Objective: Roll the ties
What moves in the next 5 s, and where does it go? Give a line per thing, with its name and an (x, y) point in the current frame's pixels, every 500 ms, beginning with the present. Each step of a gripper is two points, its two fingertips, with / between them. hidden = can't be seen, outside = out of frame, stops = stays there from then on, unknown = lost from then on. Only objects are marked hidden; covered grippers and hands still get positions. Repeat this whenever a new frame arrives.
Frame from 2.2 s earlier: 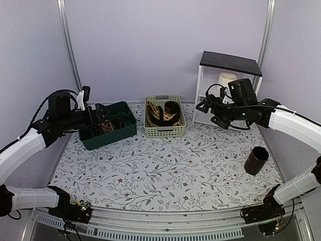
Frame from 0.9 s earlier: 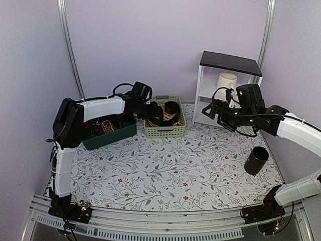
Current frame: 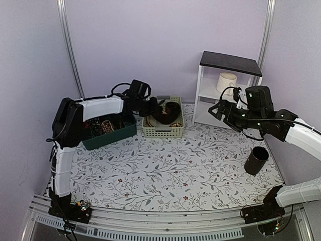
dark red patterned tie: (166, 113) (152, 99) (136, 104) (128, 110) (131, 117) (135, 125) (162, 163) (186, 171) (198, 165) (202, 163) (201, 160)
robot's left gripper: (158, 110)/(158, 109) (147, 69)/(147, 69) (123, 70)/(123, 70) (111, 70)/(111, 70) (100, 70)/(100, 70) (107, 77)/(107, 77) (141, 112)/(145, 110) (142, 140)/(148, 145) (165, 159)/(171, 166) (199, 166)/(202, 172) (186, 171)/(188, 174)
robot's right gripper: (209, 110)/(223, 120) (206, 113)/(220, 120) (179, 120)/(191, 121) (130, 115)/(143, 106) (115, 129)/(119, 125) (139, 120)/(139, 120) (159, 150)/(159, 150) (194, 144)/(195, 145) (212, 135)/(212, 136) (219, 133)/(219, 134) (220, 132)/(220, 133)

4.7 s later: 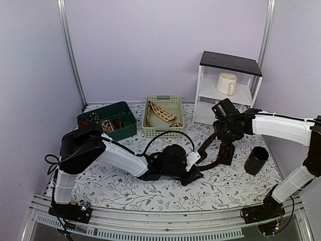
dark red patterned tie: (203, 162) (199, 158) (196, 154) (193, 152) (191, 152) (190, 153) (189, 153) (191, 152) (195, 144) (187, 157) (187, 158)
robot's left gripper: (199, 171)/(202, 175) (164, 168)/(165, 169) (149, 159)/(154, 162) (137, 162)/(148, 167) (137, 162)/(148, 168) (127, 160)/(140, 167) (130, 169)/(141, 176) (134, 169)/(135, 169) (119, 149)/(120, 149) (112, 171)/(112, 171) (110, 169)/(111, 169)
robot's right gripper: (219, 133)/(220, 133) (217, 128)/(220, 134) (204, 126)/(214, 129) (210, 143)/(224, 143) (211, 149)/(223, 147) (214, 147)/(227, 146) (214, 148)/(228, 146) (221, 148)/(224, 147) (229, 140)/(230, 140) (206, 142)/(213, 141) (217, 147)/(219, 147)

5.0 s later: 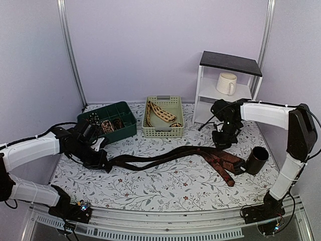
dark red patterned tie: (187, 158) (182, 157) (172, 156) stops
robot's left gripper: (110, 169)/(111, 169) (104, 161)/(104, 161) (96, 161)/(96, 161) (98, 162)/(98, 162) (99, 164)/(99, 164) (99, 164)/(99, 164) (100, 164)/(100, 164) (98, 167)/(99, 167) (92, 165)/(98, 164) (99, 151)/(102, 150) (106, 164)/(106, 164)
robot's right gripper: (218, 150)/(220, 150) (221, 156)/(221, 156) (212, 146)/(215, 146) (219, 148)/(227, 150) (227, 158)/(235, 160) (228, 159)/(229, 159) (235, 146)/(235, 146) stops

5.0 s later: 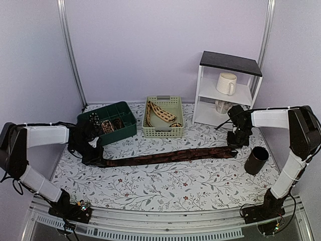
dark red patterned tie: (172, 156) (172, 156) (172, 156) (173, 156) (175, 156) (180, 156) stops
robot's left gripper: (106, 164)/(106, 164) (106, 164)/(106, 164) (107, 163)/(107, 163) (108, 162)/(108, 162) (108, 164)/(108, 164) (113, 161)/(113, 161) (116, 153)/(116, 153) (109, 169)/(109, 169) (111, 151)/(111, 151) (114, 159)/(114, 159) (113, 165)/(113, 165)
robot's right gripper: (233, 147)/(234, 147) (234, 147)/(236, 147) (234, 148)/(239, 148) (234, 144)/(237, 144) (234, 150)/(234, 150) (243, 148)/(244, 148) (231, 143)/(232, 143) (228, 151)/(229, 151) (229, 150)/(229, 150) stops

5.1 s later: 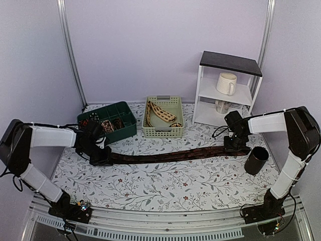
robot's left gripper: (113, 164)/(113, 164) (114, 150)/(114, 150) (114, 159)/(114, 159) (113, 162)/(113, 162) (114, 159)/(114, 159) (111, 167)/(111, 167) (110, 160)/(110, 160) (114, 155)/(114, 155) (116, 162)/(116, 162) (115, 161)/(115, 161) (107, 156)/(109, 155)
robot's right gripper: (231, 149)/(231, 149) (231, 149)/(232, 149) (232, 149)/(232, 149) (232, 149)/(232, 149) (232, 149)/(232, 149) (232, 150)/(233, 149) (232, 151)/(234, 150) (209, 141)/(210, 141) (168, 149)/(169, 149) (170, 156)/(170, 156) (160, 147)/(160, 147)

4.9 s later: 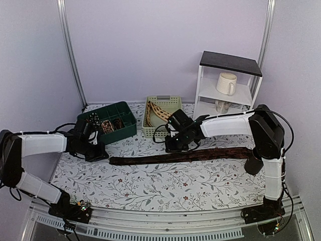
robot's left gripper: (108, 157)/(109, 157) (108, 159)/(112, 157) (109, 162)/(113, 160) (111, 163)/(112, 162) (110, 162)/(110, 162) (108, 166)/(108, 166) (104, 161)/(109, 159) (105, 165)/(109, 163) (101, 165)/(101, 165) (109, 164)/(109, 164) (115, 157)/(115, 157)
robot's right gripper: (166, 151)/(167, 151) (141, 148)/(141, 148) (130, 157)/(131, 157) (133, 161)/(133, 161) (133, 161)/(133, 162) (137, 166)/(137, 166) (127, 158)/(128, 158) (125, 162)/(125, 162) stops

